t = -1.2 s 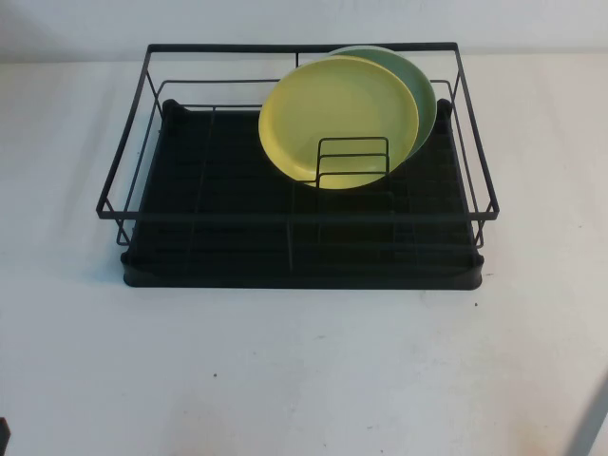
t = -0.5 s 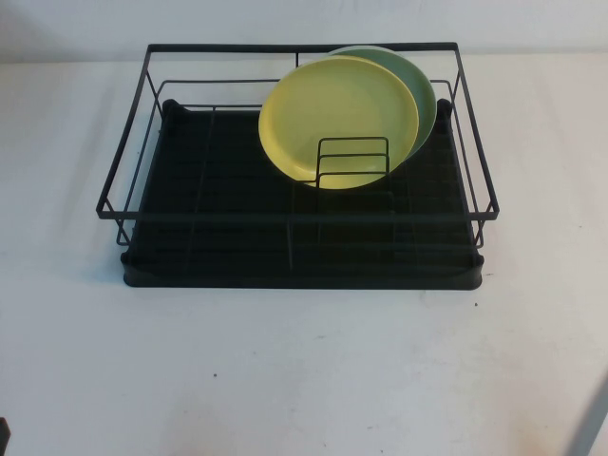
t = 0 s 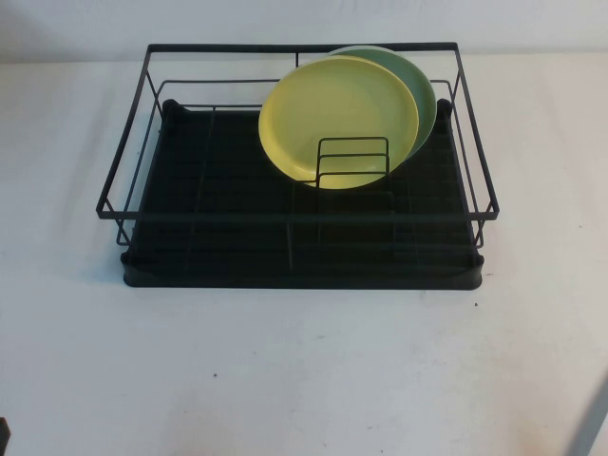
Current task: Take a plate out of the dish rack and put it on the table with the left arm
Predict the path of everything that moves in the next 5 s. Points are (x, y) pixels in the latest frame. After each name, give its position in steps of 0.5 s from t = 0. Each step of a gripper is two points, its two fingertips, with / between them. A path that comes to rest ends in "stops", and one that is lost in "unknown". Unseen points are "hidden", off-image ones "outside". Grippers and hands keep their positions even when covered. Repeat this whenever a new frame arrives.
yellow plate: (338, 122) (338, 122) (338, 122) (338, 122) (338, 122) (338, 122) (338, 122) (338, 122) (353, 92) (375, 46) (347, 93)
robot's left gripper: outside outside outside outside (133, 136)/(135, 138) (282, 45)/(303, 91) (317, 41)/(338, 82) (330, 55)/(346, 78) (325, 32)/(327, 34) outside outside

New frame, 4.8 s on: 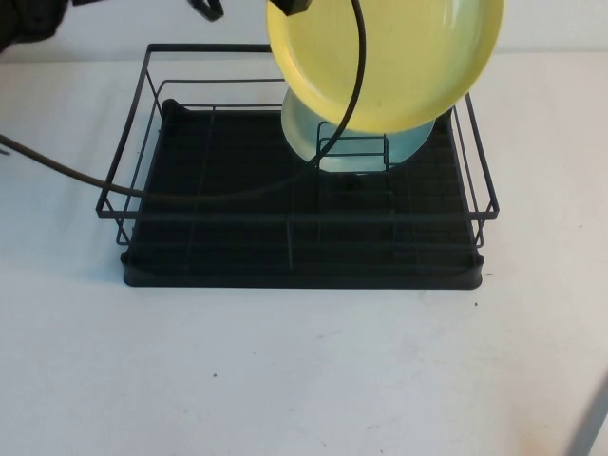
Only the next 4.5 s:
yellow plate: (384, 22) (291, 200) (308, 269) (325, 337) (333, 369) stops
robot's left gripper: outside (229, 118)/(230, 118) (283, 307)/(283, 307) (273, 299)/(284, 308) (238, 182)/(239, 184) (204, 255)/(204, 255) (146, 276)/(146, 276) (51, 288)/(51, 288) outside outside

